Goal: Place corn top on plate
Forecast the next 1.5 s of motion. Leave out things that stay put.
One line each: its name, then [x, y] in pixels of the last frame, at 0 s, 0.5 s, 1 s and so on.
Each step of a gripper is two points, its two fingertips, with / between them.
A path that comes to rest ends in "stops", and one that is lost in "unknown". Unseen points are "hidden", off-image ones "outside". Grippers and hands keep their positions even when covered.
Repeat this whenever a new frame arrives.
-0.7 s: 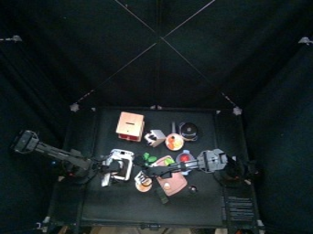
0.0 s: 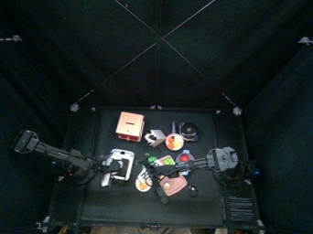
right gripper: [141, 182]/[138, 177] [152, 181]/[150, 175] [160, 180]/[158, 174] [164, 181]/[161, 175]

